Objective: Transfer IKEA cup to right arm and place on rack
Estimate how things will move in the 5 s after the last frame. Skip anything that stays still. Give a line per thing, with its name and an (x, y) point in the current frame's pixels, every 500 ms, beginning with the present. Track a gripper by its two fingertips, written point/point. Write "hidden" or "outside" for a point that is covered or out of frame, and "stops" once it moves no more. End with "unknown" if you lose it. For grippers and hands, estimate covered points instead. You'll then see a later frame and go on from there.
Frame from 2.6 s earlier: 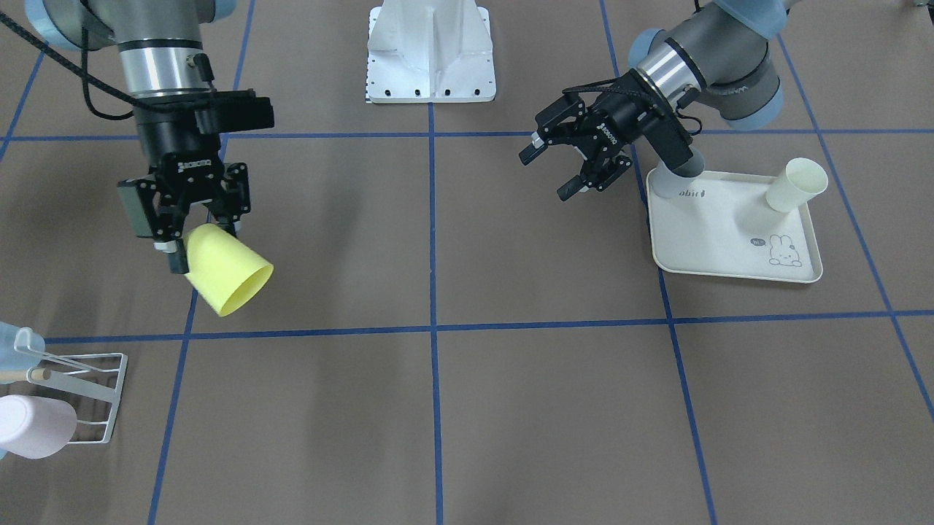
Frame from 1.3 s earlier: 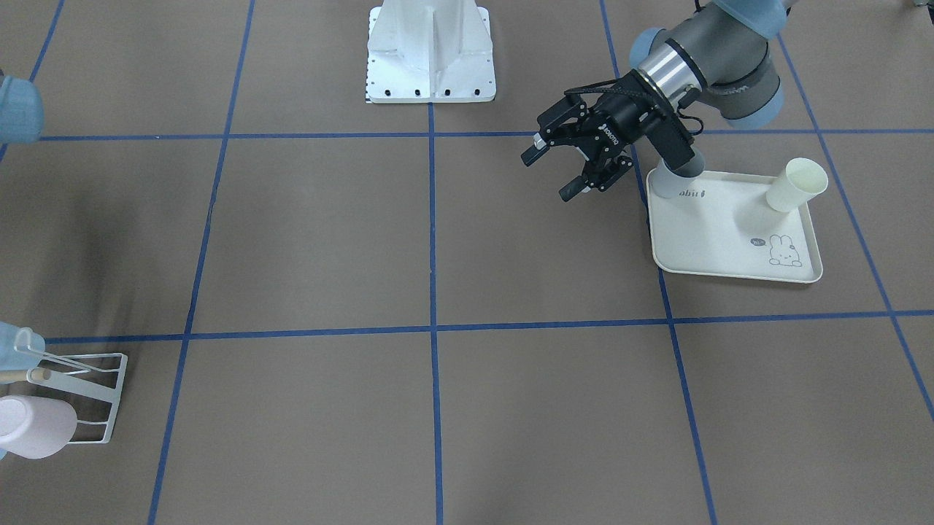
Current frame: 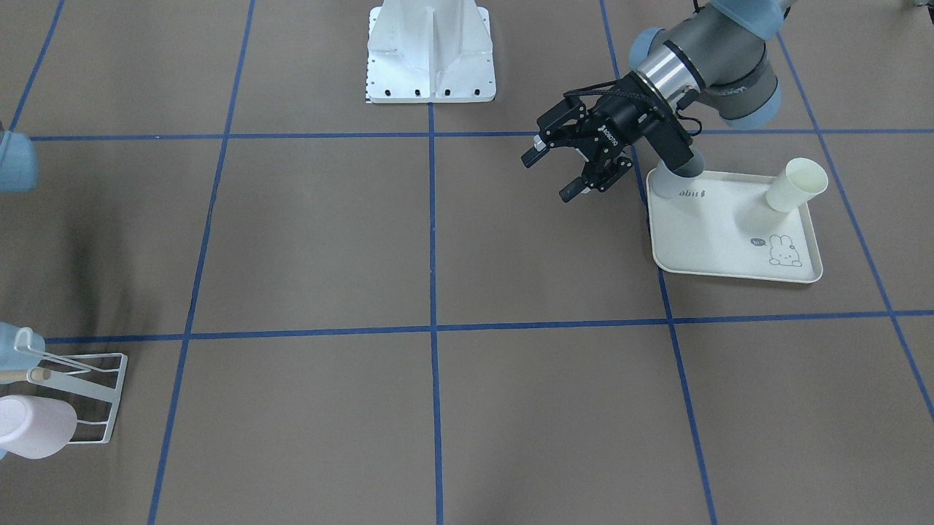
robot's left gripper: (561, 196)/(526, 163) (561, 196)/(526, 163) (561, 196)/(526, 163) (560, 196)/(526, 163) (561, 199)/(526, 166) (562, 200)/(527, 167) (562, 200)/(527, 168) (579, 197)/(543, 164) (680, 200)/(633, 171) (806, 196)/(750, 173) (855, 184)/(805, 164)
robot's right gripper: outside outside outside outside outside outside outside outside (49, 278)/outside (167, 240)/(98, 277) (178, 237)/(111, 273)

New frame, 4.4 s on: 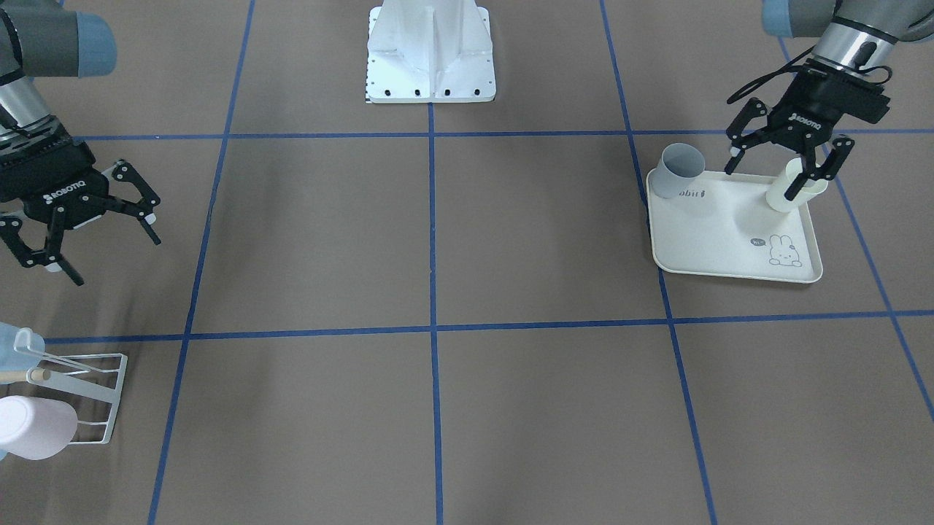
cream white cup: (795, 185) (795, 185) (794, 186) (793, 187) (791, 188) (785, 183) (770, 168) (745, 143) (720, 118) (627, 93) (523, 69)
robot's left gripper: (783, 199)/(728, 175) (847, 189)/(796, 168) (866, 175)/(818, 159) (854, 202)/(808, 187) (842, 206)/(809, 194) (817, 196)/(811, 194) (815, 181)/(814, 180) (819, 179)/(818, 178) (761, 147)/(761, 146) (649, 90)/(649, 89) (546, 93)/(546, 92)
robot's right gripper: (152, 245)/(81, 282) (178, 237)/(111, 273) (179, 236)/(113, 273) (180, 236)/(114, 272) (179, 236)/(113, 272) (179, 237)/(114, 273) (182, 237)/(116, 273) (224, 235)/(165, 275) (294, 213)/(247, 258) (363, 182)/(325, 227) (382, 148)/(350, 192)

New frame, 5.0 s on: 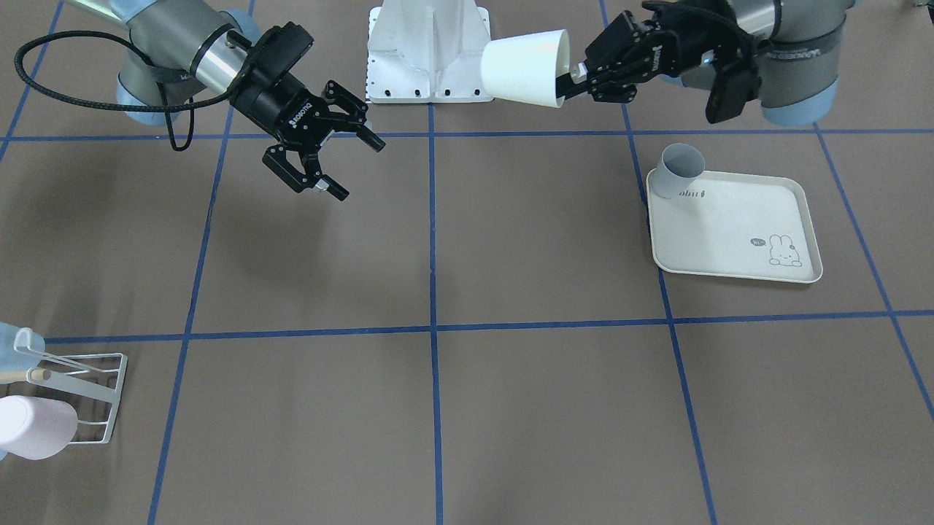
cream white cup: (525, 69) (492, 79) (458, 89) (427, 98) (421, 102) (416, 107) (415, 110) (413, 114) (412, 115) (405, 124) (392, 139)
robot's left gripper: (552, 92)/(552, 91) (486, 116)/(485, 115) (466, 116)/(466, 116) (457, 114)/(457, 114) (453, 116)/(453, 115) (445, 120)/(445, 119) (445, 124)/(445, 123) (443, 128)/(442, 127) (442, 128)/(442, 128) (450, 136)/(443, 125) (495, 157)/(471, 121)
robot's right gripper: (381, 150)/(348, 194) (390, 126)/(364, 172) (399, 110)/(374, 156) (403, 106)/(381, 150) (406, 101)/(385, 145) (407, 99)/(386, 143) (409, 103)/(391, 141) (410, 105)/(394, 139) (409, 108)/(394, 140) (407, 111)/(392, 143) (391, 127)/(373, 159)

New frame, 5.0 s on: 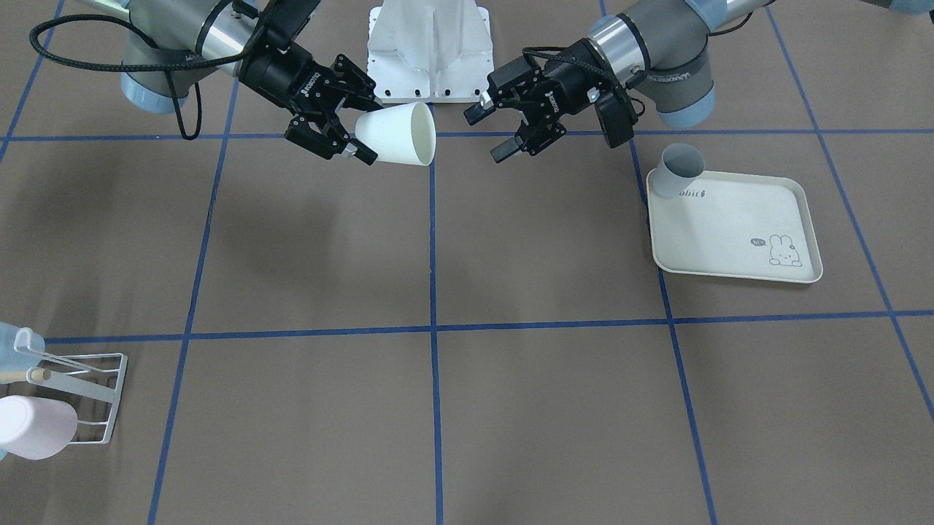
cream white cup: (397, 134) (324, 207) (229, 270) (133, 307) (65, 313) (0, 318) (6, 323) (11, 327) (17, 332) (28, 337) (39, 342)
robot's left gripper: (491, 155)/(467, 119) (533, 177)/(497, 147) (536, 171)/(497, 142) stops
robot's right gripper: (394, 125)/(376, 156) (332, 186)/(306, 217) (235, 253)/(206, 287) (93, 294)/(57, 327) outside outside outside outside outside outside outside

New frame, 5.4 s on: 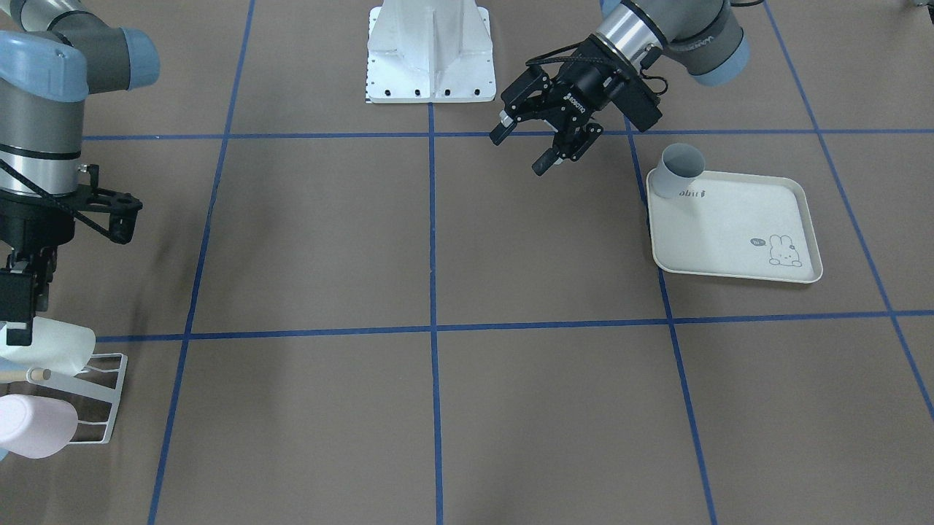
grey cup: (677, 171) (677, 171) (677, 171) (677, 171) (677, 171) (676, 170) (672, 166) (668, 163) (688, 160) (611, 129) (534, 99)
robot's left gripper: (536, 171)/(497, 141) (613, 174)/(570, 146) (719, 175)/(670, 156) (738, 189)/(690, 176) (729, 183)/(682, 170) (726, 174)/(682, 162) (707, 174)/(687, 168) (692, 168)/(691, 168) (720, 167)/(719, 167) (648, 151)/(647, 151) (566, 113)/(565, 112)
robot's right gripper: (33, 313)/(19, 344) (164, 272)/(114, 296) (280, 228)/(218, 251) (322, 206)/(267, 235) (323, 206)/(269, 235) (322, 209)/(268, 238) (322, 212)/(267, 240) (322, 212)/(268, 240) (332, 211)/(279, 240) (375, 183)/(331, 217) (410, 151)/(380, 188)

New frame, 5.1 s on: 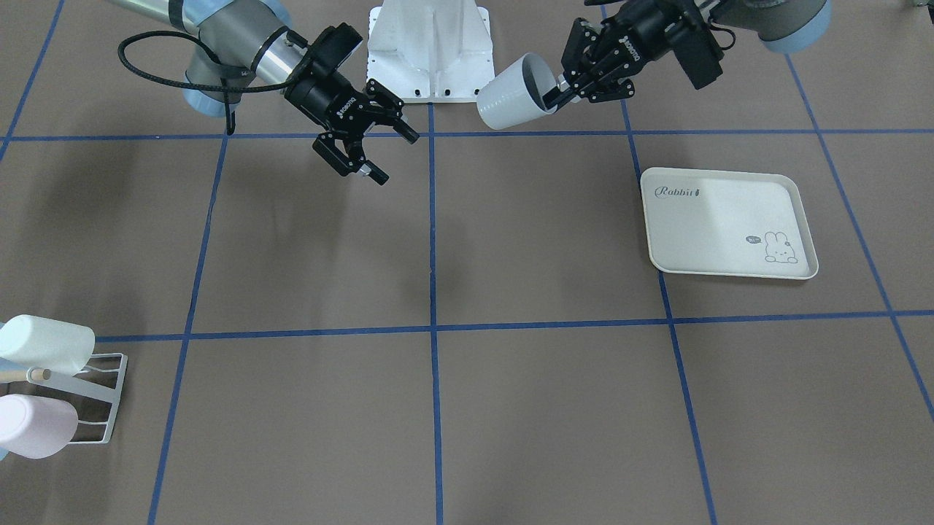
grey cup: (517, 92) (483, 92) (456, 93) (452, 100) (448, 106) (441, 117) (428, 137) (415, 156) (407, 168) hidden hidden
robot's left gripper: (549, 106)/(548, 105) (505, 98)/(504, 97) (486, 108)/(485, 107) (480, 116)/(479, 115) (474, 126)/(473, 125) (474, 127)/(472, 126) (485, 131)/(468, 116) (530, 150)/(491, 115) (553, 160)/(514, 127) (584, 171)/(544, 139) (587, 170)/(547, 138)
robot's right gripper: (414, 143)/(386, 180) (426, 127)/(400, 165) (432, 121)/(409, 157) (442, 113)/(420, 149) (443, 113)/(422, 147) (447, 118)/(431, 143) (445, 121)/(428, 146) (435, 138)/(416, 162) (365, 214)/(338, 235) (201, 279)/(170, 295) outside

